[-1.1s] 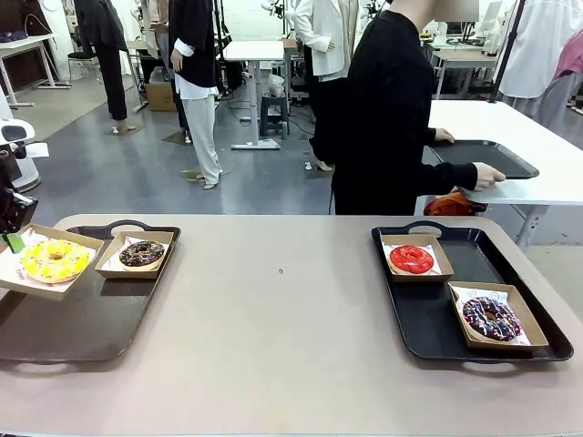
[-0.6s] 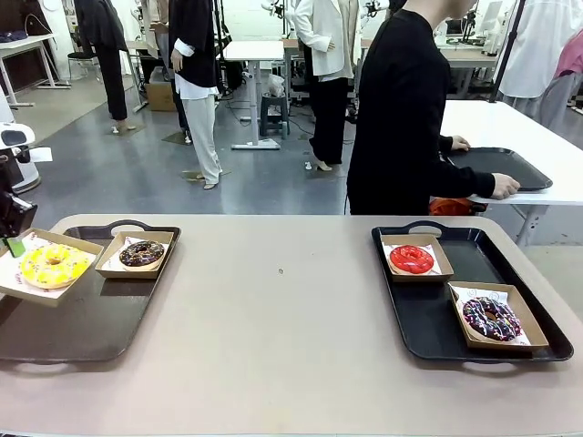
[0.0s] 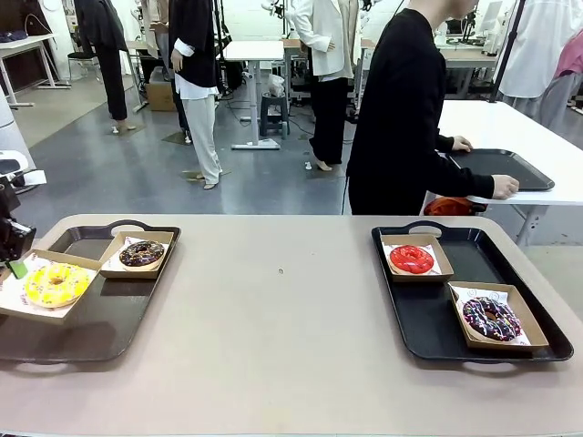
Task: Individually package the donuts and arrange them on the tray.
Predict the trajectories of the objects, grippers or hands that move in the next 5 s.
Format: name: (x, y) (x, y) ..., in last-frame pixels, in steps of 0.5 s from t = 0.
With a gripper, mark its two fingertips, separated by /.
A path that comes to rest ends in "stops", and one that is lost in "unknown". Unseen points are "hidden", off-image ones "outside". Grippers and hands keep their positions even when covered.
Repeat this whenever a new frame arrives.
box with yellow donut: (45, 286) (39, 299) (42, 301) (45, 302) (45, 308) stops
robot's left gripper: (19, 276)/(18, 276) (11, 288)/(10, 288) (14, 293)/(13, 293) (35, 286)/outside (36, 283)/outside (32, 254)/outside (29, 227)/outside (4, 174)/outside outside outside outside

